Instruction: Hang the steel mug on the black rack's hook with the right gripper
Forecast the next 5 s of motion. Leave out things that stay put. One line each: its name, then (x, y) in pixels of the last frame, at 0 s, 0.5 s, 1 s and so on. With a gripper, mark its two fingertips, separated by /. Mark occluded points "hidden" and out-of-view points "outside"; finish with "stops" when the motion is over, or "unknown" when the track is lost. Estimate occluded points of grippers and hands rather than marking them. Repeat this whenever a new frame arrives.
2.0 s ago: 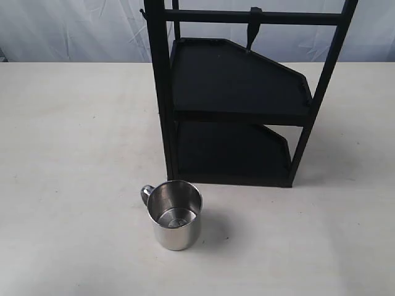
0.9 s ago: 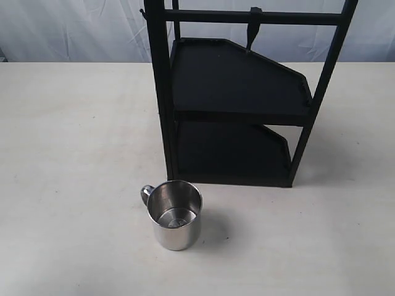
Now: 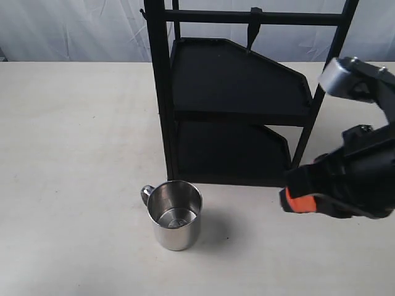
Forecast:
steel mug: (174, 215) (174, 215) (190, 212) (209, 208) (228, 205) (231, 170) (230, 127) (231, 106) (232, 87) (240, 98) (260, 93)
black rack: (238, 94) (238, 94) (238, 94) (238, 94) (238, 94) (238, 94) (238, 94) (239, 93) (240, 92) (241, 91) (245, 89)
robot's right gripper: (286, 200)/(286, 200) (209, 223)/(231, 220) (179, 203)/(210, 201) (200, 218)/(203, 218) (242, 242)/(245, 242) (243, 148)/(244, 150) (234, 140)/(235, 142) (236, 130)/(237, 131) (236, 109)/(236, 111) (239, 126)/(239, 128) (259, 119)/(259, 121)

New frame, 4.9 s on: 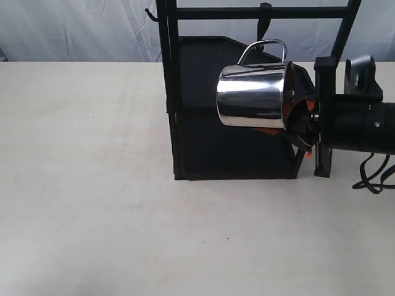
robot's right gripper: (258, 116)/(258, 119) (262, 122)/(262, 124) (261, 116)/(268, 138) (256, 113)/(263, 143) (255, 112)/(262, 143) (266, 108)/(278, 137) (295, 103)/(313, 130) (326, 107)/(332, 114) (340, 176)/(341, 177) (389, 79)/(389, 79) (388, 141)/(388, 140)

